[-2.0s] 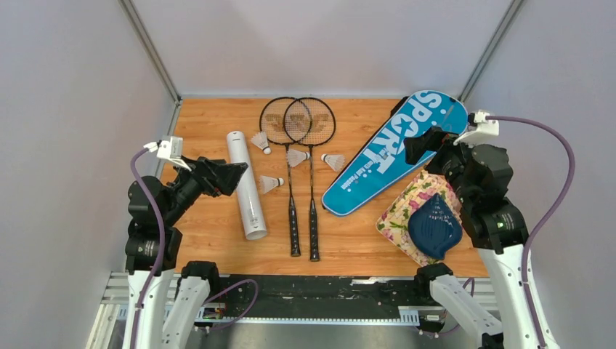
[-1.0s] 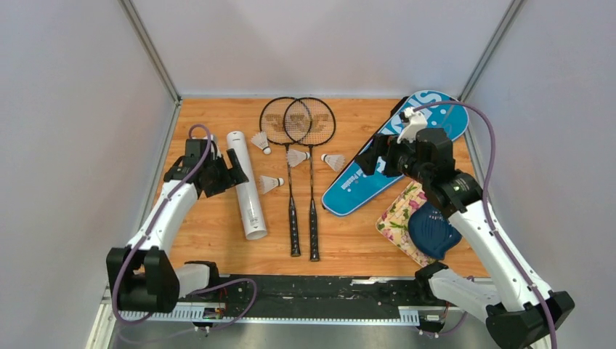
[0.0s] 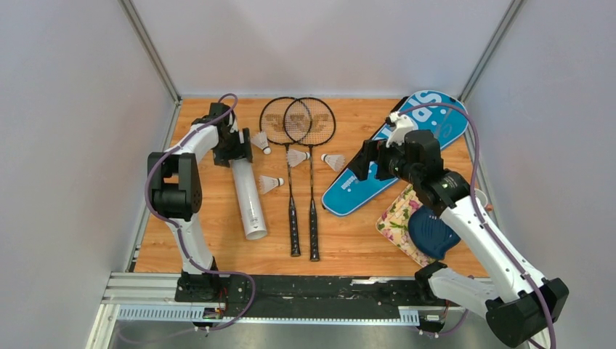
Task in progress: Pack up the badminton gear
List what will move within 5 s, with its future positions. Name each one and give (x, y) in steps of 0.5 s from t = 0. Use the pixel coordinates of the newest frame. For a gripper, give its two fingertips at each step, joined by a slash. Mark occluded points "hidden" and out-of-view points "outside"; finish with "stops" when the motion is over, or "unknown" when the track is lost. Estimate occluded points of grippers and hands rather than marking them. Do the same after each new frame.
white shuttlecock tube: (246, 185) (246, 185) (243, 189) (238, 192) (241, 197) (240, 186) (237, 180) (239, 182) (233, 180) (230, 172) (229, 172)
clear round tube lid: (236, 134) (236, 134) hidden (227, 127) (236, 130) (236, 118) (233, 114) stops
robot's left gripper: (230, 166)/(251, 161) (230, 164)/(251, 160) (232, 164)/(246, 161) (225, 164)/(241, 163) (233, 167)/(248, 170) (233, 156)/(248, 161) (230, 149)/(246, 156) (228, 151)/(244, 158) (220, 157)/(244, 158) (211, 159)/(235, 158) (218, 151)/(244, 159)
robot's right gripper: (349, 166)/(373, 161) (344, 169)/(368, 163) (333, 175)/(356, 169) (295, 162)/(316, 155) (252, 152)/(269, 144) (237, 136)/(257, 131) (226, 133)/(246, 124) (222, 136)/(236, 128) (220, 140)/(235, 131) (221, 134)/(236, 125) (219, 135)/(233, 125)

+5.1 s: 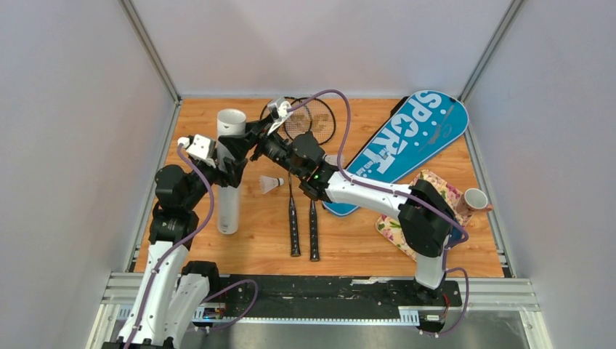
white shuttlecock tube: (229, 173) (228, 173) (229, 178) (232, 183) (232, 183) (232, 184) (232, 184) (232, 184) (232, 185) (233, 188) (234, 193)
clear round tube lid: (231, 117) (236, 123) (244, 140) (253, 151) (254, 153) hidden hidden hidden hidden (272, 150) hidden
robot's left gripper: (222, 149)/(245, 158) (227, 150)/(246, 161) (230, 159)/(248, 173) (234, 164)/(252, 180) (235, 166)/(253, 182) (235, 168)/(253, 184) (234, 167)/(252, 183) (233, 167)/(252, 182) (236, 170)/(254, 186) (231, 169)/(250, 183) (238, 174)/(255, 190)
robot's right gripper: (221, 136)/(235, 126) (224, 139)/(242, 126) (265, 157)/(282, 142) (252, 175)/(263, 165) (252, 179)/(265, 167) (241, 165)/(253, 155) (241, 164)/(246, 160) (244, 163)/(244, 163) (256, 161)/(256, 161) (283, 159)/(283, 159) (340, 220)/(340, 220)

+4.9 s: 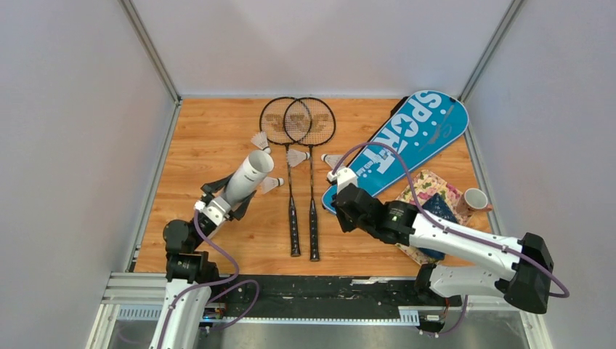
white shuttlecock: (297, 157) (297, 157) (297, 157) hidden hidden (310, 144) (299, 166) (288, 172) (278, 177) (273, 179) (272, 180)
robot's left gripper: (238, 173)/(255, 189) (235, 173)/(253, 189) (232, 172)/(251, 186) (228, 170)/(247, 183) (228, 170)/(248, 184) (235, 173)/(254, 188) (248, 180)/(263, 199) stops
robot's right gripper: (338, 215)/(338, 215) (343, 240)/(343, 240) (314, 194)/(335, 189) (293, 155)/(310, 154) (302, 154)/(305, 153) (317, 146)/(317, 146) (304, 162)/(304, 162) (294, 172)/(294, 172) (283, 176)/(283, 175) (275, 178)/(285, 172) (290, 173)/(300, 167)

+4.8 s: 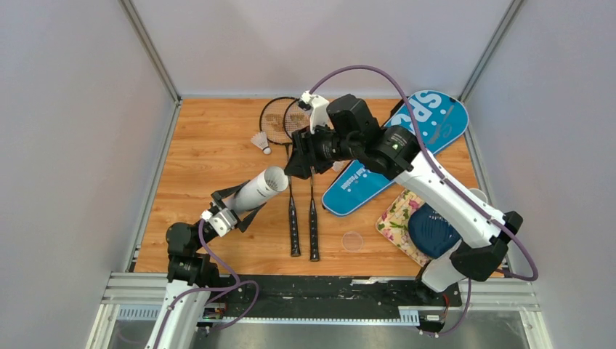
white shuttlecock tube: (243, 201) (241, 199) (239, 197) (239, 197) (239, 197) (240, 197) (240, 198) (241, 198) (237, 195) (219, 189) (208, 188)
white shuttlecock: (333, 161) hidden (333, 161) (333, 160) (322, 163) (302, 168) (283, 172) hidden (261, 163) (231, 149) hidden
robot's left gripper: (251, 182)/(265, 201) (248, 180)/(263, 198) (243, 177)/(260, 194) (243, 177)/(260, 194) (244, 177)/(260, 194) (246, 178)/(262, 195) (248, 179)/(263, 197) (249, 180)/(264, 198) (243, 176)/(260, 193) (215, 168)/(237, 177) (190, 170)/(215, 171)
robot's right gripper: (286, 171)/(299, 164) (293, 173)/(299, 169) (331, 141)/(348, 147) (330, 151)/(338, 156) (329, 157)/(329, 157) (314, 154)/(314, 154) (289, 177)/(289, 177) (267, 184)/(277, 175) (297, 159)/(311, 153) (287, 157)/(307, 158) (255, 175)/(272, 172)

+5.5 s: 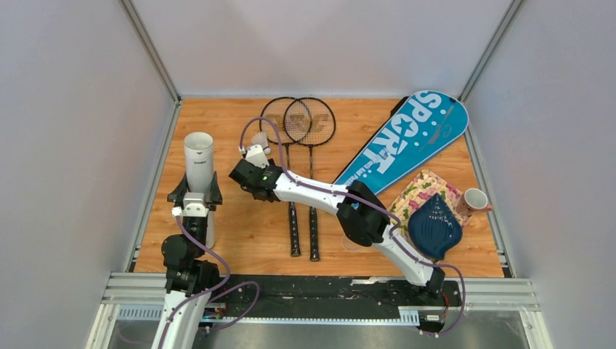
white shuttlecock tube: (201, 187) (213, 191) (232, 197) (244, 201) (244, 201) (244, 201) (242, 199) (222, 191) (214, 187) (214, 187) (206, 187)
white shuttlecock: hidden hidden hidden (302, 164) (288, 173) (278, 179) hidden (286, 180) (275, 194) (253, 195) (243, 187)
robot's left gripper: (189, 170)/(214, 171) (190, 170)/(215, 171) (240, 174)/(257, 190) (254, 183)/(268, 203) (255, 183)/(268, 203) (254, 183)/(268, 203) (250, 181)/(265, 200) (219, 169)/(241, 179) (206, 167)/(230, 173) (206, 167)/(230, 173) (200, 168)/(224, 173)
robot's right gripper: (265, 187)/(278, 182) (280, 177)/(280, 177) (340, 124)/(340, 124) (301, 166)/(301, 166) (283, 173)/(284, 172) (284, 176)/(293, 170) (273, 183)/(283, 176) (294, 127)/(313, 123) (277, 144)/(293, 140) (273, 205)/(288, 199) (251, 199)/(267, 193)

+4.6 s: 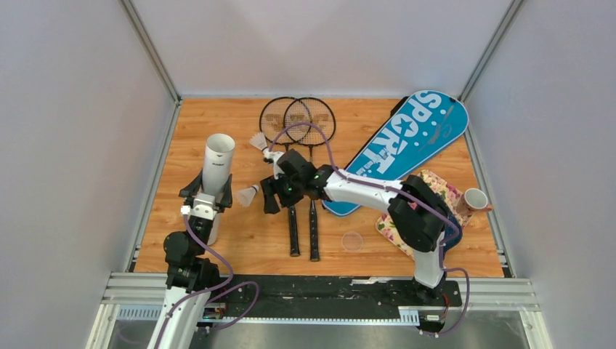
white shuttlecock tube: (214, 187) (205, 187) (196, 188) (195, 188) (200, 187) (226, 192) (241, 198) (242, 199) (241, 198) (240, 197) (237, 195)
white shuttlecock: (248, 195) (241, 185) (238, 179) hidden hidden (317, 142) (296, 158) (282, 168) (271, 174) (266, 172) (261, 167)
robot's left gripper: (206, 167)/(230, 173) (195, 169)/(219, 172) (181, 172)/(206, 170) (181, 172)/(206, 170) (184, 171)/(209, 170) (228, 171)/(249, 183) (251, 181)/(265, 200) (251, 181)/(266, 200) (248, 180)/(264, 198) stops
robot's right gripper: (266, 210)/(281, 202) (247, 194)/(264, 188) (224, 169)/(241, 164) (240, 181)/(250, 175) (261, 177)/(261, 177) (312, 149)/(312, 149) (292, 150)/(292, 150) (275, 161)/(276, 161) (268, 168)/(278, 163) (263, 171)/(280, 162) (281, 165)/(291, 160)

